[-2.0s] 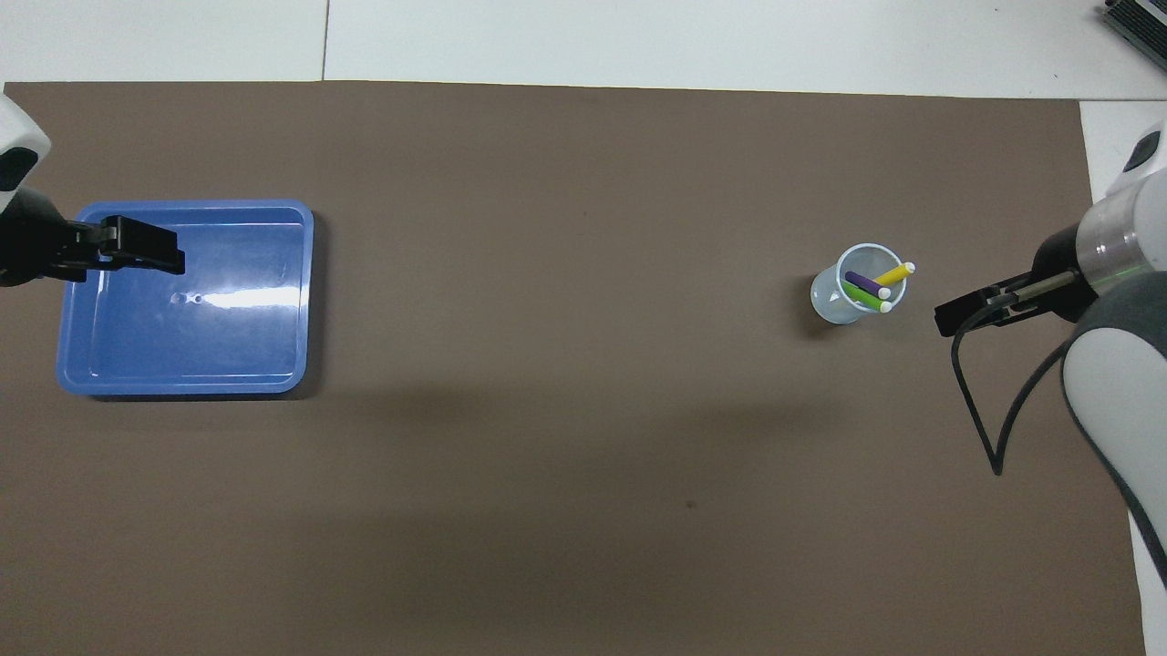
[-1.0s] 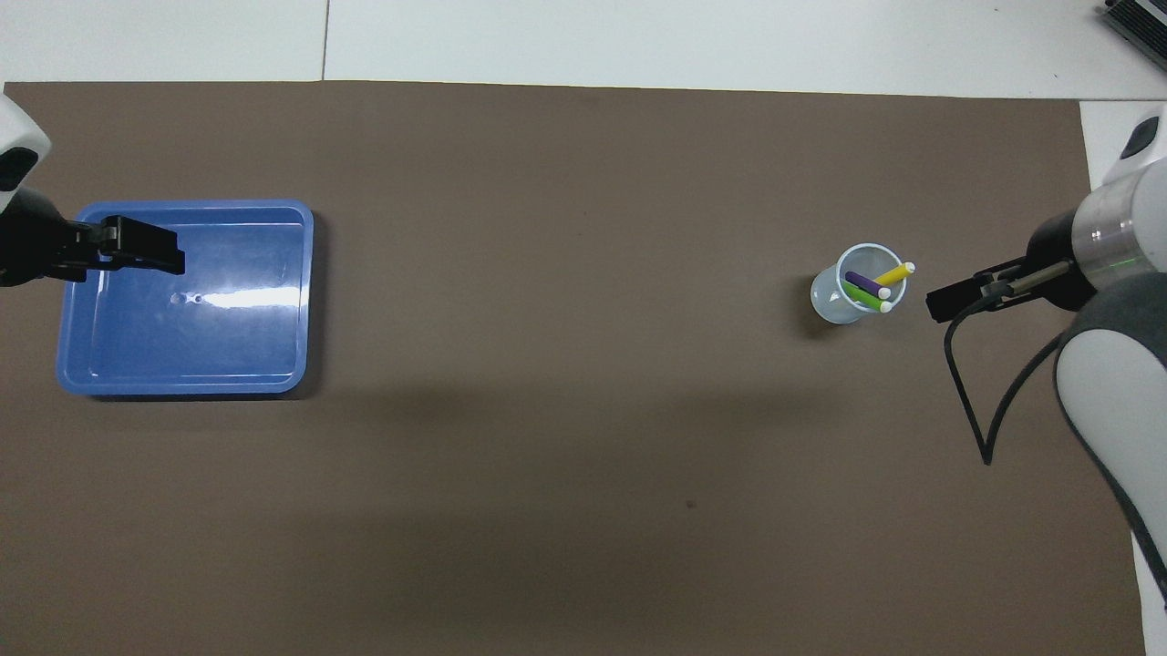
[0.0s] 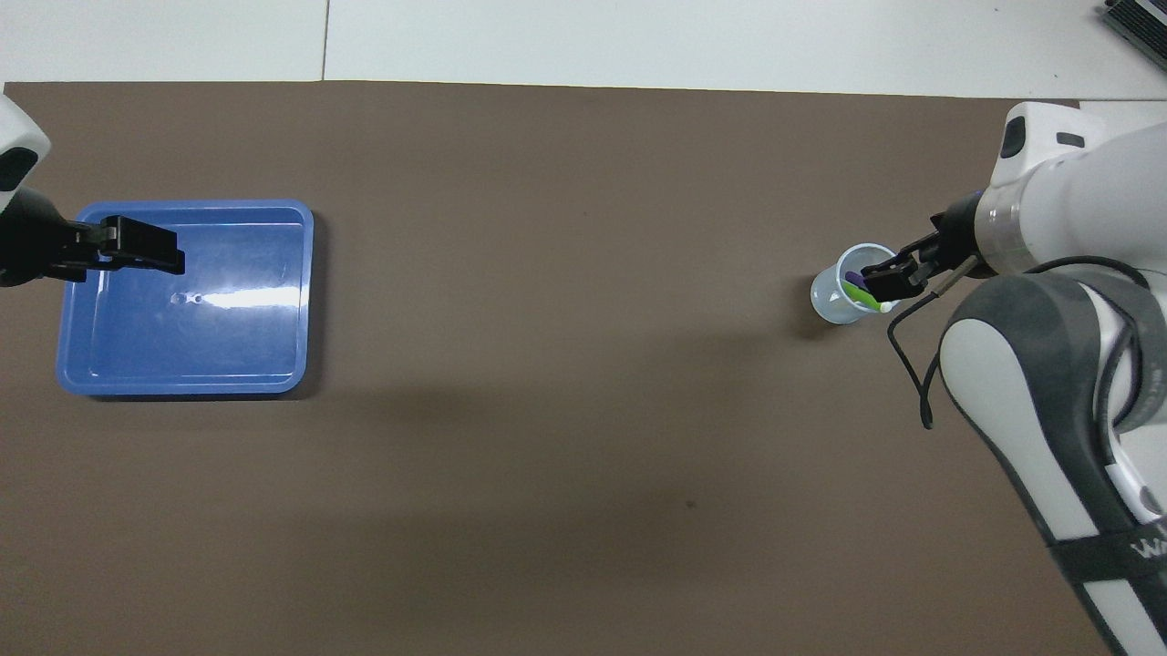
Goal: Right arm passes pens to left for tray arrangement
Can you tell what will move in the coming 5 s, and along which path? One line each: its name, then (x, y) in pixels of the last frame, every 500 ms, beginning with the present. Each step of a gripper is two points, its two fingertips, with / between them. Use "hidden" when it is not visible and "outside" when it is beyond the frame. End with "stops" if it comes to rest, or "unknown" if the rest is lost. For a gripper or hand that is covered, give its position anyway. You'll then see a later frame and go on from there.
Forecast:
purple pen: (863, 282) (863, 282) (863, 282) (863, 282) (863, 282) (862, 282) (861, 282) (859, 273) (847, 255) (815, 256) (756, 274)
yellow pen: (879, 282) hidden (879, 282) (879, 282) (879, 282) (879, 282) (879, 282) (871, 271) (847, 251) hidden hidden
green pen: (861, 295) (861, 295) (861, 295) (861, 295) (861, 295) (861, 295) (862, 297) (861, 287) (837, 260) (857, 275) hidden
robot's left gripper: (174, 262)/(80, 269) (174, 262)/(80, 269) (174, 262)/(80, 269) (174, 262)/(80, 269) (174, 262)/(80, 269) (174, 262)/(80, 269) (174, 262)/(80, 269) (174, 262)/(80, 269) (169, 262)/(75, 270) (158, 266)/(63, 275) (153, 285)/(59, 297)
robot's right gripper: (934, 227)/(870, 275) (903, 240)/(852, 281) (902, 258)/(865, 287) (890, 270)/(865, 290) (892, 272)/(867, 291) (888, 278)/(871, 291) (885, 281)/(875, 289) (888, 274)/(878, 282) (866, 245)/(856, 256) (855, 242)/(845, 254) (781, 267)/(770, 278)

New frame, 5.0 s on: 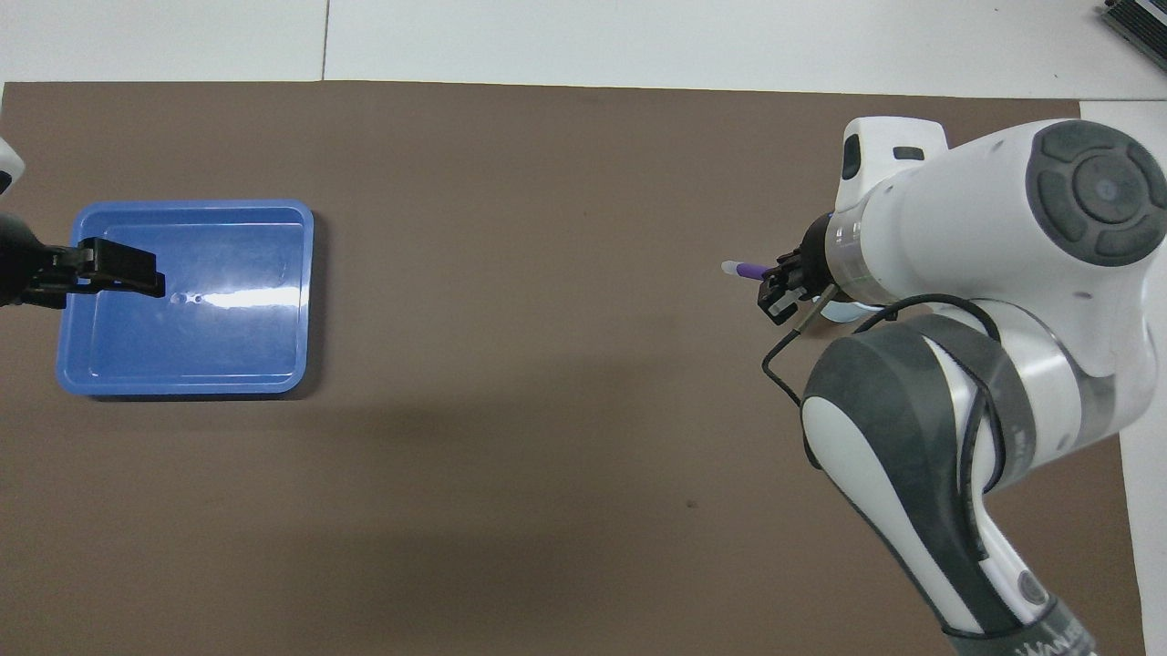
purple pen: (760, 273) (682, 292) (621, 305) (565, 323) (504, 337) (489, 339) (478, 341) (471, 346) (452, 350) (406, 356) (331, 386)
robot's left gripper: (154, 284)/(59, 296) (195, 298)/(128, 347) (238, 267)/(204, 352) (301, 232)/(292, 328) (383, 226)/(384, 319) (431, 257)/(432, 344) (475, 299)/(469, 380) (479, 328)/(477, 350) (477, 330)/(476, 347) (402, 329)/(400, 345) (359, 381)/(351, 393)
robot's right gripper: (785, 266)/(773, 277) (712, 287)/(699, 294) (649, 301)/(635, 304) (589, 323)/(574, 323) (527, 342)/(511, 339) (507, 345)/(492, 340) (507, 344)/(491, 338) (504, 348)/(488, 342) (503, 348)/(487, 343) (525, 348)/(476, 329) (618, 333)/(537, 328)

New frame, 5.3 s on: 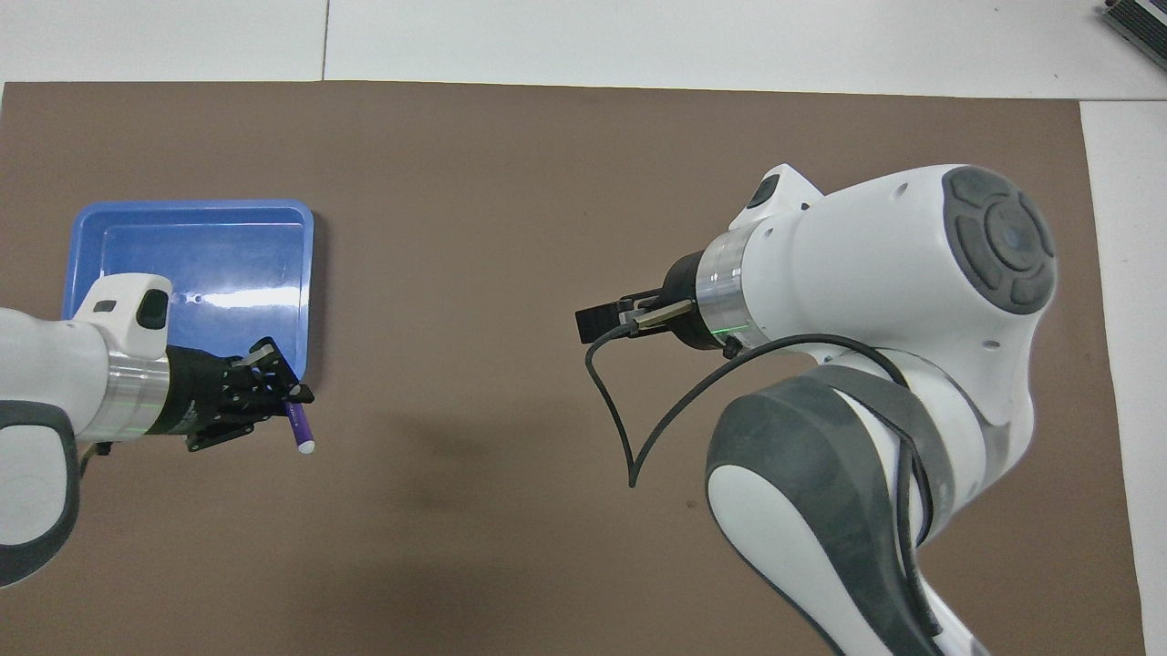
purple pen: (295, 414) (204, 376) (201, 338) (225, 312) (246, 304) (256, 306) stops
robot's left gripper: (304, 393)/(294, 403) (201, 373)/(187, 378) (209, 331)/(196, 334) (235, 304)/(224, 306) (256, 296)/(245, 298) (270, 300)/(259, 301) (270, 301)/(259, 302) (276, 300)/(251, 302) (288, 296)/(227, 302) (260, 274)/(197, 282) (220, 263)/(149, 271)
robot's right gripper: (669, 307)/(591, 324) (770, 241)/(705, 292) (848, 225)/(793, 280) (876, 219)/(824, 266) (890, 218)/(840, 263) (887, 228)/(844, 265) (876, 240)/(853, 261) (879, 239)/(853, 261) (876, 237)/(856, 254) stops

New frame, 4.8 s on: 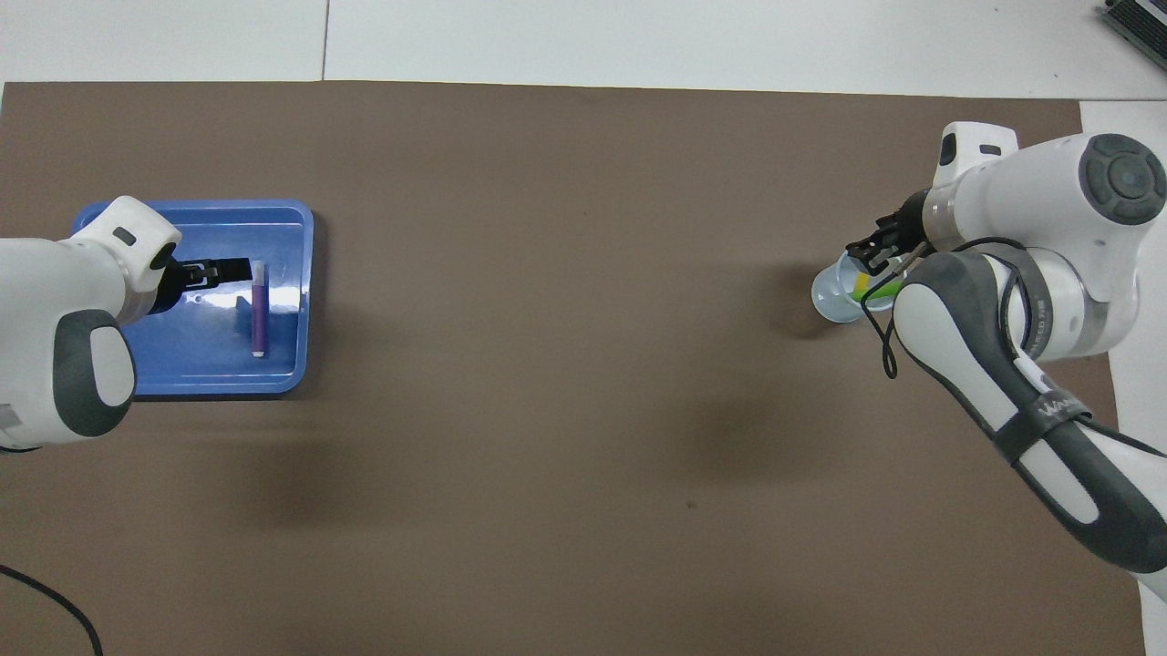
yellow pen: (866, 279) (866, 278) (867, 277) (859, 272) (821, 268) (769, 279) (684, 303) (594, 317) (514, 317) (470, 312) (463, 311)
green pen: (875, 292) (875, 288) (876, 286) (870, 280) (860, 273) hidden hidden hidden hidden hidden hidden
robot's left gripper: (241, 267)/(175, 276) (184, 256)/(102, 264) (186, 261)/(91, 266) (188, 273)/(96, 286) (213, 282)/(133, 317) (261, 279)/(212, 347) (287, 249)/(286, 342) (330, 227)/(356, 320) (372, 231)/(404, 321) (408, 242)/(448, 326) (431, 262)/(463, 338)
robot's right gripper: (881, 227)/(853, 250) (875, 232)/(855, 249) (867, 235)/(857, 244) (866, 229)/(856, 238) (820, 215)/(811, 226) (771, 225)/(760, 236) (700, 252)/(687, 257) (612, 271)/(597, 271) (544, 274)/(529, 268) (509, 272)/(494, 264) (508, 273)/(493, 265)

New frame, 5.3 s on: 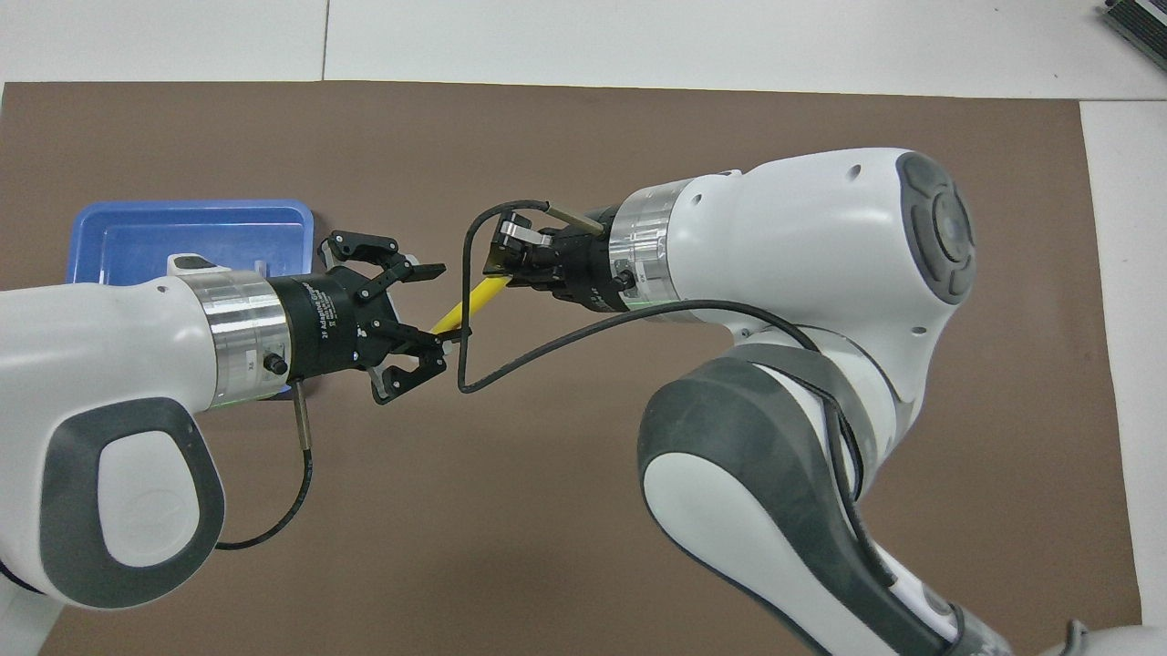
yellow pen: (463, 310) (459, 304) (455, 303) (434, 327) (414, 373) (351, 396) (270, 391) (207, 347) (167, 305) (178, 284) (186, 289)
robot's left gripper: (437, 270)/(461, 329) (452, 288)/(464, 323) (452, 293)/(458, 311) (431, 308)/(435, 327) (423, 359)/(420, 376) (362, 387)/(351, 398) (272, 386)/(257, 390) (218, 332)/(202, 334) (175, 294)/(160, 295) (183, 273)/(170, 273) (193, 281)/(179, 281)
robot's right gripper: (508, 273)/(493, 265) (509, 271)/(494, 263) (506, 273)/(491, 265) (540, 284)/(489, 260) (644, 265)/(566, 274) (706, 229)/(637, 269) (814, 207)/(757, 256) (866, 202)/(817, 253) (877, 210)/(838, 252) (882, 214)/(843, 255) (885, 230)/(849, 268)

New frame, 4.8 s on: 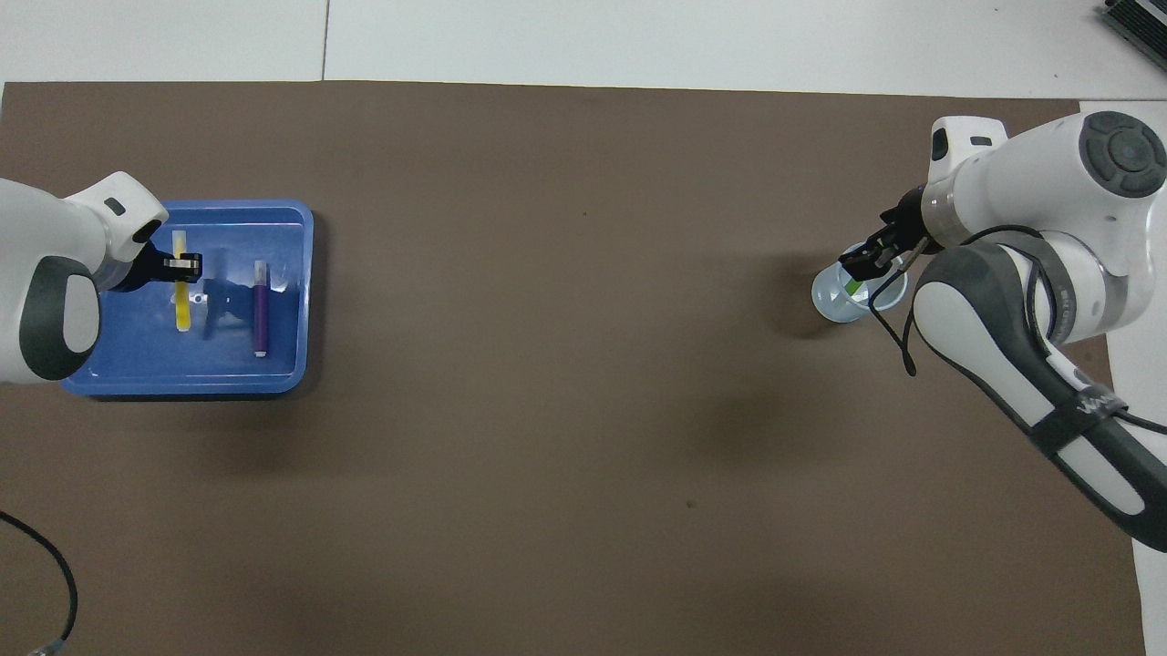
yellow pen: (182, 281) (190, 297) (200, 302) stops
robot's left gripper: (189, 273)/(175, 273) (198, 290)/(184, 291) (205, 295)/(192, 297) (218, 294)/(178, 298) (218, 287)/(152, 293) (185, 274)/(110, 280) (154, 285)/(58, 286) (164, 294)/(63, 290) (170, 309)/(74, 325) (192, 326)/(101, 352) (251, 339)/(191, 406)
robot's right gripper: (884, 222)/(846, 261) (884, 233)/(848, 270) (884, 233)/(849, 270) (882, 238)/(855, 267) (879, 241)/(859, 262) (878, 238)/(854, 263) (875, 235)/(854, 257) (872, 241)/(851, 262) (867, 249)/(857, 258) stops

